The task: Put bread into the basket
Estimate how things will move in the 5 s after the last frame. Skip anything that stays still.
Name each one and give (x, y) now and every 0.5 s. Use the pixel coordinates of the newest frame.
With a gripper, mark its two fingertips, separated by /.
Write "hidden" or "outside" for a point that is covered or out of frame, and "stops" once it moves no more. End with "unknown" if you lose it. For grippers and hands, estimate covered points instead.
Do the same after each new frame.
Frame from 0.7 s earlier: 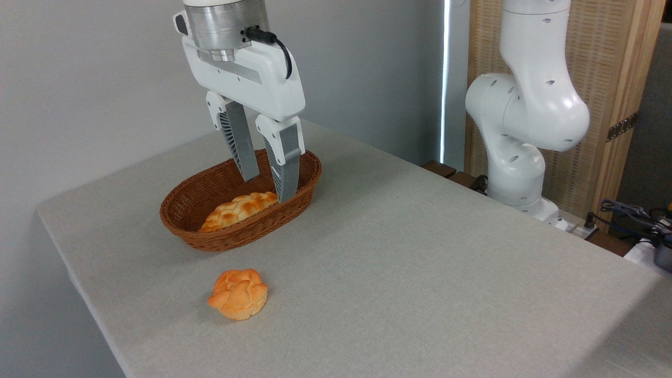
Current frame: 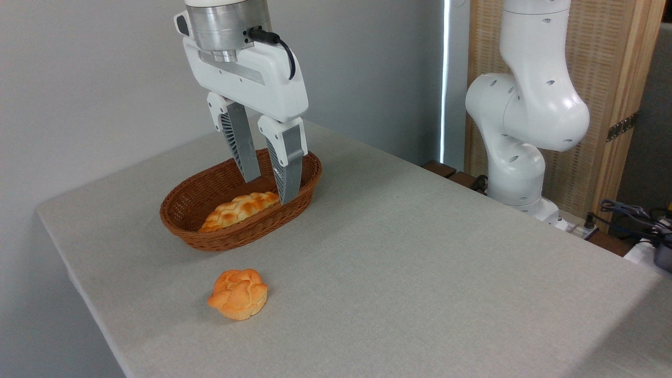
round orange bread bun: (238, 294) (238, 294) (238, 294) (238, 294) (238, 294) (238, 294) (237, 294) (232, 280) (227, 267) (223, 253) (235, 179)
robot gripper: (252, 180)/(288, 202) (244, 208)/(280, 233) (236, 236)/(273, 264) (227, 255)/(263, 284) (216, 268)/(252, 297) (223, 272)/(256, 302) (224, 276)/(254, 305) (221, 263)/(248, 288) (219, 250)/(241, 272) (216, 237)/(235, 256) (230, 167)/(244, 180)

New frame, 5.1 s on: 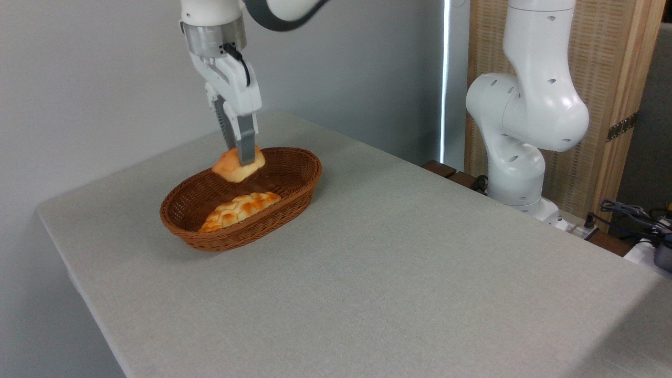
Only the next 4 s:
round orange bread bun: (238, 164) (255, 150) (267, 160) (277, 171) (281, 178) stops
robot gripper: (234, 152)/(247, 164) (251, 141)/(262, 151) (263, 152)/(273, 162) (269, 157)/(280, 169) (259, 154)/(275, 169) (243, 164)/(265, 181) (238, 178)/(269, 197) (242, 175)/(278, 195) (247, 177)/(285, 197)

